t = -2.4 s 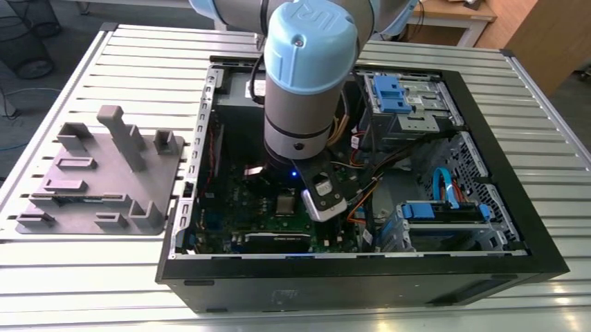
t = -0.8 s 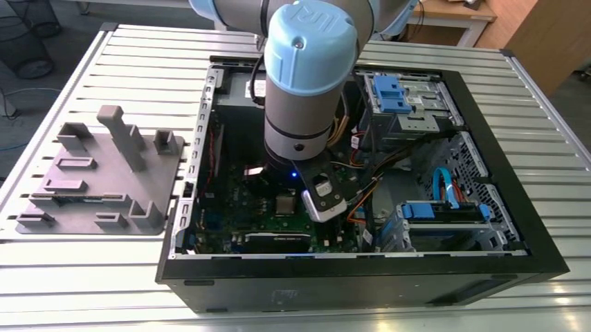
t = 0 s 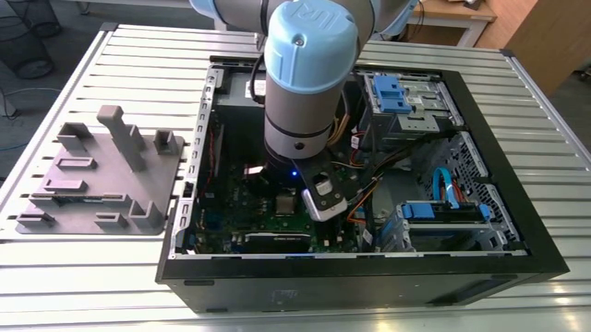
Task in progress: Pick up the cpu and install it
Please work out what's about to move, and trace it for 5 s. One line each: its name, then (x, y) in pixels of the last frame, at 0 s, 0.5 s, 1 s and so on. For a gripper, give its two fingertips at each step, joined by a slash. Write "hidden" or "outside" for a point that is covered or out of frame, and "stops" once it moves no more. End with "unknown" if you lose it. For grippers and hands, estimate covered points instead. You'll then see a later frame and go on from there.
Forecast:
gripper: (300, 210)/(279, 210) (300, 209)/(279, 209) (301, 208)/(279, 207) (301, 206)/(279, 206) (301, 204)/(279, 204) (301, 204)/(279, 204) (301, 204)/(279, 204) (301, 204)/(279, 204) (299, 204)/(281, 204) (293, 204)/(287, 204) (290, 204)/(290, 204)

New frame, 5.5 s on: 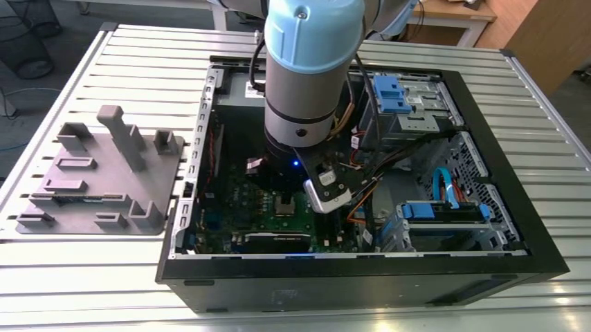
gripper: (290, 204)/(290, 204) (292, 204)/(292, 204) (297, 203)/(297, 203) (305, 203)/(304, 203) (311, 202)/(310, 202) (313, 198)/(313, 198) (316, 195)/(315, 195) (316, 192)/(316, 192) stops

